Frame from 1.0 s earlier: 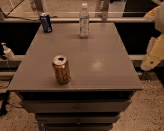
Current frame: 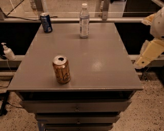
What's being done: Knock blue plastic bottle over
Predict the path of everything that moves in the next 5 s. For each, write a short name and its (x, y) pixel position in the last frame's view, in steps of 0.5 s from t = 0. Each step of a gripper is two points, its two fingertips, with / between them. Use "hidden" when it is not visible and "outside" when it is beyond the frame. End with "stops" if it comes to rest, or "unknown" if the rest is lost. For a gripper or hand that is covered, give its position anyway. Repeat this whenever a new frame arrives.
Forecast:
clear plastic water bottle: (84, 22) (84, 22) (84, 22) (84, 22) (84, 22) (84, 22) (84, 22) (84, 22) (84, 22) (82, 22) (77, 24)
robot gripper: (136, 66)/(142, 21) (123, 57)/(135, 20) (113, 49)/(125, 20) (107, 45)/(119, 20) (105, 44)/(119, 20) (98, 39)/(113, 18) (93, 34)/(107, 15) (86, 32)/(100, 15) (80, 30)/(93, 15) (75, 28)/(86, 13) (74, 28)/(83, 13)

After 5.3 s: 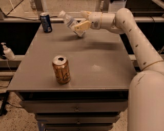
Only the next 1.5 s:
clear plastic water bottle: (73, 25) (63, 34) (60, 37) (60, 37)
robot gripper: (73, 28)/(81, 13) (73, 30)/(82, 15) (77, 30)/(85, 14) (81, 30)/(89, 13)

